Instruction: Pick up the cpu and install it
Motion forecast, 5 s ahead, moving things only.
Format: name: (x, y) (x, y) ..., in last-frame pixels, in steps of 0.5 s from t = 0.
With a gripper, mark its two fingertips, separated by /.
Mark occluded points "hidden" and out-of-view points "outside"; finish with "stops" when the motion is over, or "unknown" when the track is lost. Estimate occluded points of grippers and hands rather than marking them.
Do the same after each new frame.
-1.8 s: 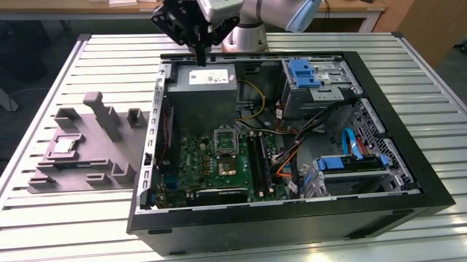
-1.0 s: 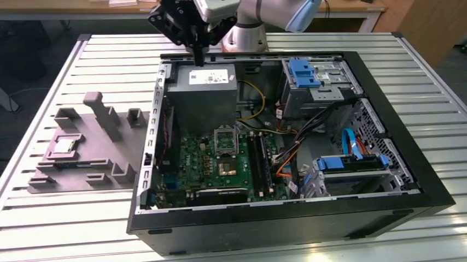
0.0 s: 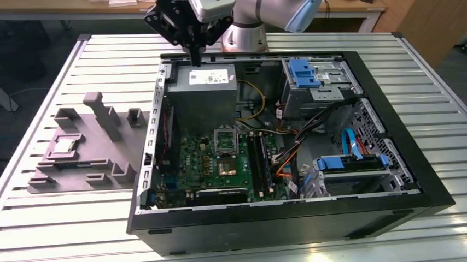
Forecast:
gripper: (198, 67)/(198, 67) (197, 67)/(197, 67) (197, 67)/(196, 67) (196, 67)/(196, 67) (196, 67)/(195, 67) (195, 67)/(195, 67) (194, 67)/(194, 67) (187, 68)/(186, 68) stops

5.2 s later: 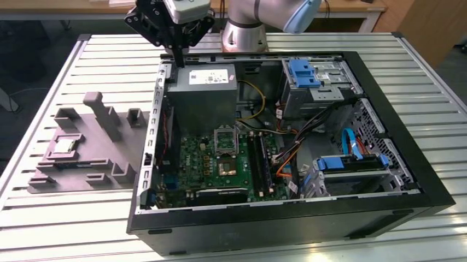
gripper: (182, 68)/(182, 68) (181, 69)/(180, 69) (180, 69)/(180, 69) (179, 69)/(179, 69) (179, 70)/(178, 70) (178, 70)/(177, 70) (177, 70)/(176, 70) (174, 70)/(174, 70) stops

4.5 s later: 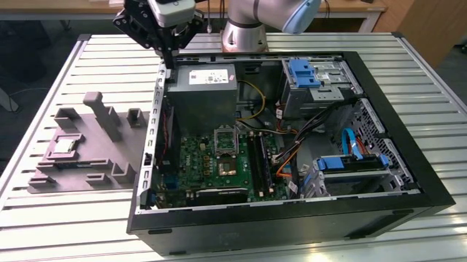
gripper: (173, 70)/(173, 70) (171, 70)/(171, 70) (170, 70)/(170, 70) (168, 70)/(168, 70) (166, 71)/(166, 71) (163, 71)/(163, 71) (161, 71)/(161, 71) (159, 71)/(158, 71) (156, 71)/(156, 71) (154, 71)/(154, 71) (152, 72)/(151, 72)

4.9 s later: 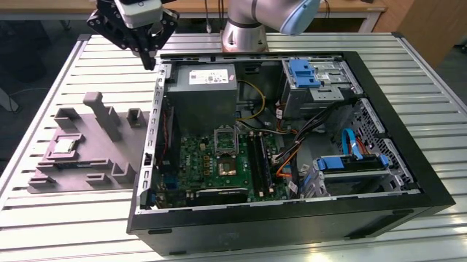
gripper: (152, 72)/(152, 72) (150, 72)/(150, 72) (148, 72)/(148, 72) (146, 72)/(145, 72) (143, 72)/(143, 72) (140, 73)/(140, 73) (137, 73)/(136, 73) (133, 73)/(133, 73) stops

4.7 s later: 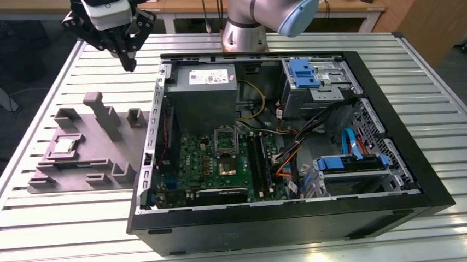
gripper: (133, 73)/(132, 73) (131, 73)/(131, 73) (130, 73)/(130, 73) (128, 73)/(128, 73) (123, 74)/(123, 74) (119, 74)/(119, 74) (114, 74)/(114, 74) (109, 75)/(109, 75) (105, 75)/(104, 75) (100, 75)/(100, 75) (95, 75)/(95, 75)

